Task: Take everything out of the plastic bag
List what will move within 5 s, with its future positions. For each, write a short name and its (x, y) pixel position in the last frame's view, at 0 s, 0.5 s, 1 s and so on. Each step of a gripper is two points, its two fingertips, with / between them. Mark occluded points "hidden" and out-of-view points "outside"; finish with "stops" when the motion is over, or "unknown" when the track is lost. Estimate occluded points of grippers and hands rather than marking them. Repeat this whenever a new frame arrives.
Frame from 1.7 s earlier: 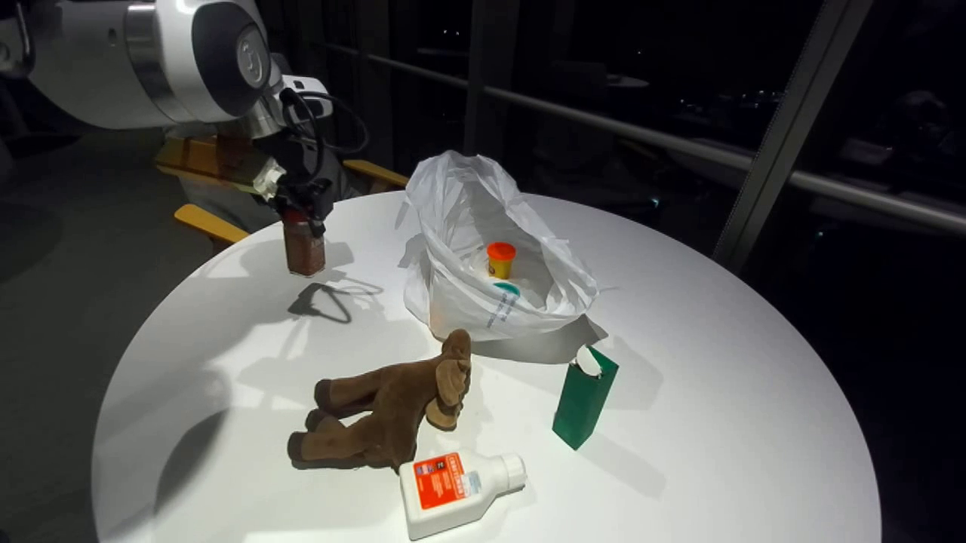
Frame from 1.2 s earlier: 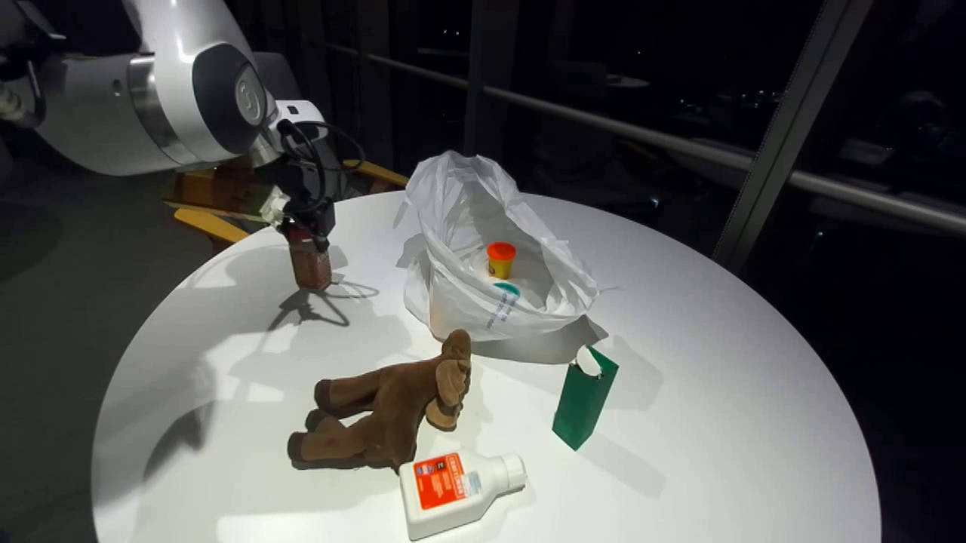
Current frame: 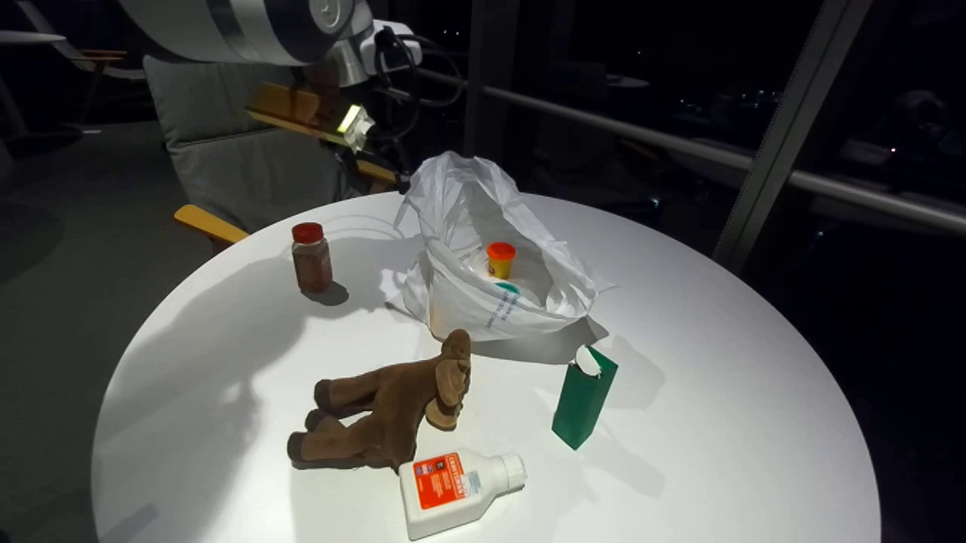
white plastic bag: (491, 256) (491, 256) (491, 256) (491, 256) (491, 256) (490, 257) (488, 258) (482, 259) (477, 265) (473, 273) (472, 273)
gripper: (404, 189)/(356, 174) (427, 203)/(384, 185) (458, 219)/(427, 192) (504, 236)/(475, 207) (487, 243)/(476, 232) (460, 263)/(459, 262) (432, 289)/(430, 287) (398, 297)/(395, 295) (390, 302)/(388, 300) (423, 236)/(416, 232) (460, 239)/(428, 221)

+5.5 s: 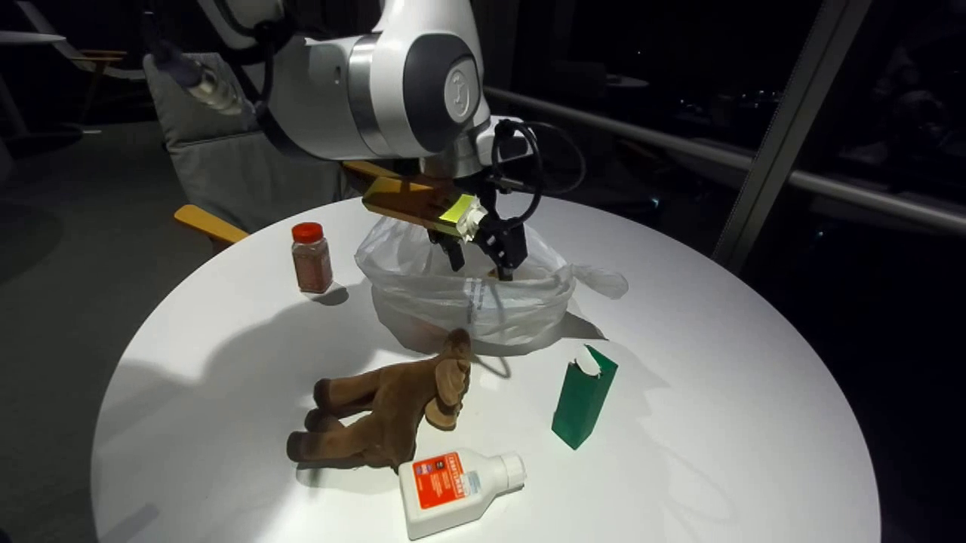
gripper: (505, 283)/(459, 269) (510, 281)/(492, 278) (517, 283)/(514, 282) (529, 293)/(526, 292) (503, 284)/(501, 283) (486, 269)/(483, 267) (499, 229)/(497, 226) (514, 203)/(512, 200) (560, 224)/(558, 221) (576, 231)/(574, 229) (576, 224)/(573, 220)

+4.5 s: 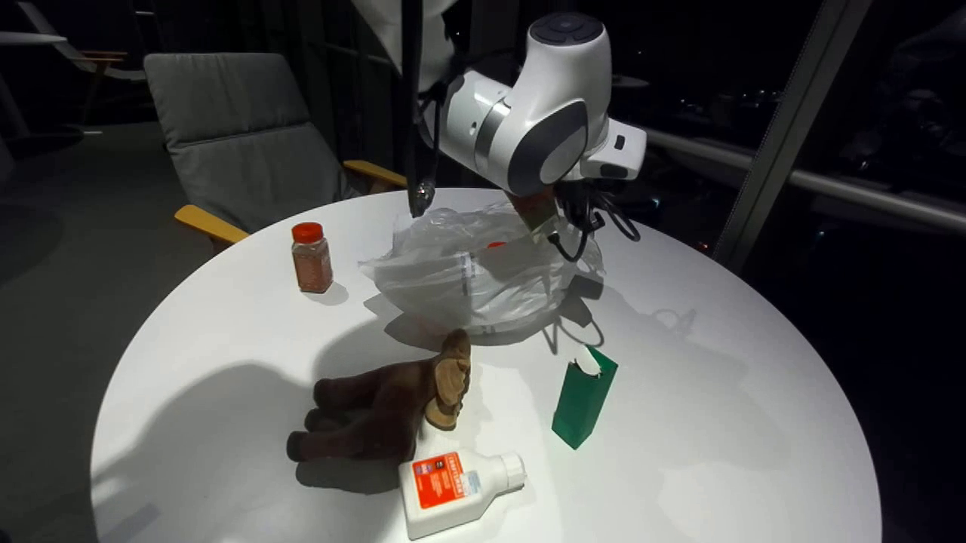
gripper: (577, 234)/(575, 232) (577, 220)/(573, 216) (586, 208)/(560, 189) (538, 215)/(491, 192) (515, 239)/(459, 231) (510, 254)/(452, 263) (528, 271)/(472, 282) (536, 279)/(481, 284) (524, 287)/(471, 288) (512, 291)/(482, 292) (513, 293)/(487, 293)

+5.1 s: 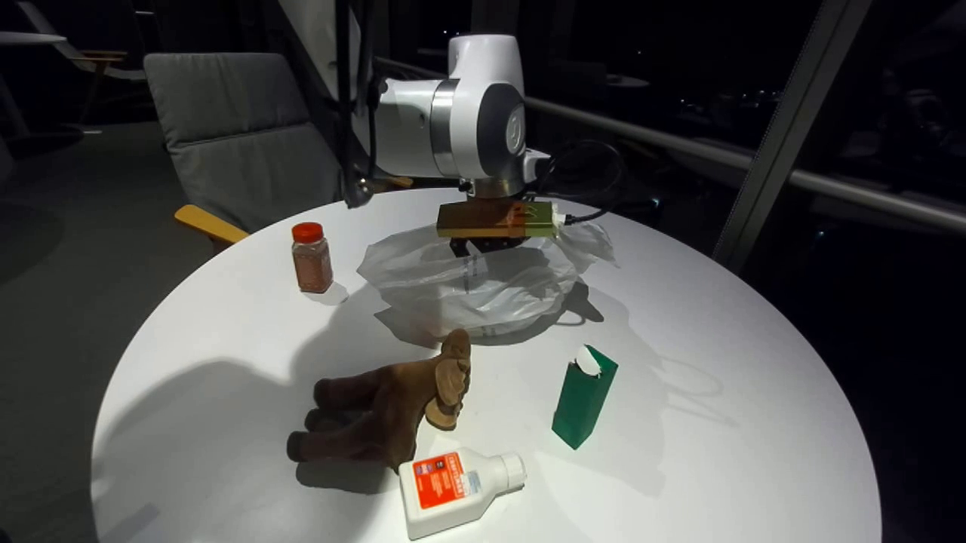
gripper: (514, 292)/(489, 292) (521, 255)/(494, 254) (506, 250)/(475, 247) (470, 250)/(439, 246) (487, 236)/(426, 236) (512, 241)/(453, 244) (523, 265)/(467, 269) (525, 279)/(471, 282) (518, 285)/(488, 286) (519, 280)/(492, 282) (517, 216)/(491, 218)

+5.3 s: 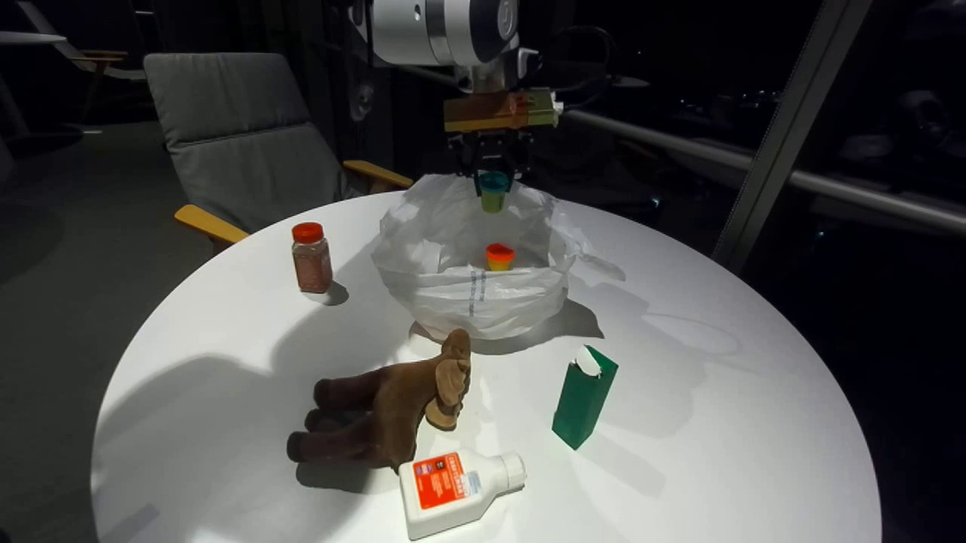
green tub with teal lid: (492, 190) (498, 197) (495, 190) (450, 239) (406, 288) (363, 335) (357, 344) stops
gripper: (509, 193)/(482, 195) (516, 201)/(488, 201) (516, 195)/(484, 195) (448, 253)/(412, 251) (398, 301)/(363, 297) (383, 340)/(351, 336) (394, 324)/(341, 318) (452, 230)/(389, 231) (486, 216)/(427, 220) (493, 258)/(440, 257) (504, 262)/(455, 259)

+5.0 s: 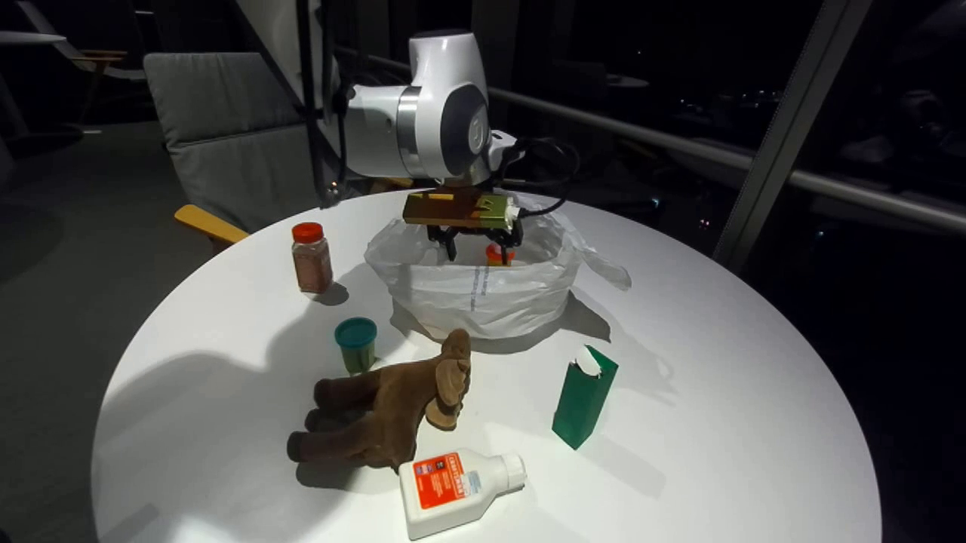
yellow tub with orange lid: (500, 261) (500, 261) (504, 261) (517, 251) (504, 217) (469, 208) (414, 224) (373, 262) (340, 275) (310, 270) (324, 276)
gripper: (504, 262)/(455, 259) (526, 261)/(478, 257) (519, 267)/(492, 265) (534, 261)/(510, 259) (520, 226)/(494, 225) (488, 216)/(461, 215) (426, 223)/(398, 221) (394, 273)/(364, 271) (365, 279)/(332, 280) (331, 272)/(296, 274) (345, 276)/(312, 280)

